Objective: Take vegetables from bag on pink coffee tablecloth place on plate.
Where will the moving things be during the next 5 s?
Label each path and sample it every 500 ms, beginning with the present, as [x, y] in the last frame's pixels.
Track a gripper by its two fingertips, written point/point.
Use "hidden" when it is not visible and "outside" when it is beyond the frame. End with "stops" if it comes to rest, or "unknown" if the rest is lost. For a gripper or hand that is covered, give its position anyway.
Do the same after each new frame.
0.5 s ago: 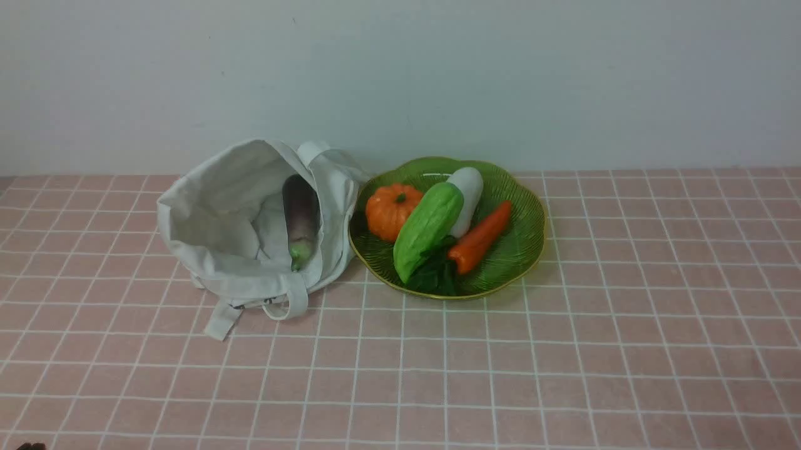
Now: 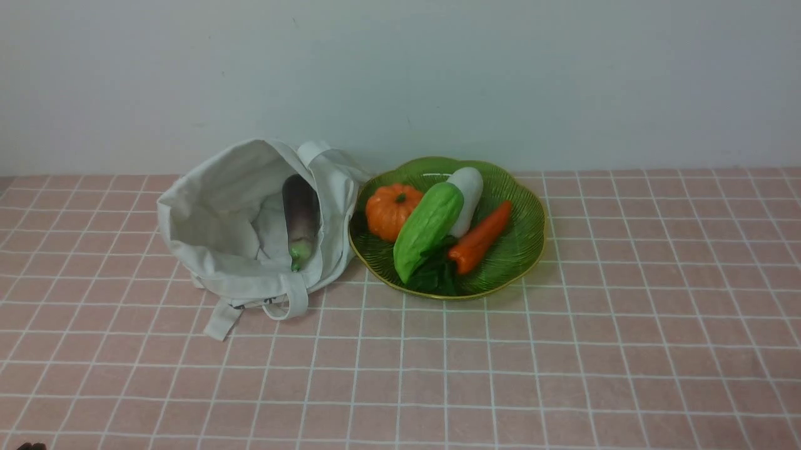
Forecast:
purple eggplant: [300, 220] [300, 220] [300, 220] [300, 220] [300, 220] [300, 220] [300, 220] [301, 221] [268, 219] [314, 222] [460, 234]
robot's left gripper: outside outside outside [92, 411]/[92, 411] [187, 381]/[187, 381] [284, 275]/[292, 273] [279, 225]/[309, 224] [299, 234]/[330, 231] [252, 245]/[277, 247] [270, 246]/[298, 248] [469, 250]/[495, 254]

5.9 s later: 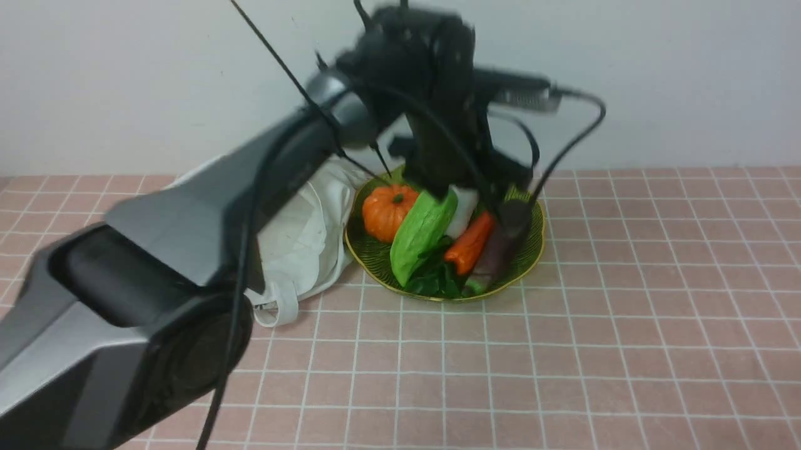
robot's left gripper: [460, 192]/[507, 204] outside [163, 323]/[163, 323] [7, 407]/[7, 407] [101, 434]/[101, 434] [38, 432]/[38, 432] outside stops

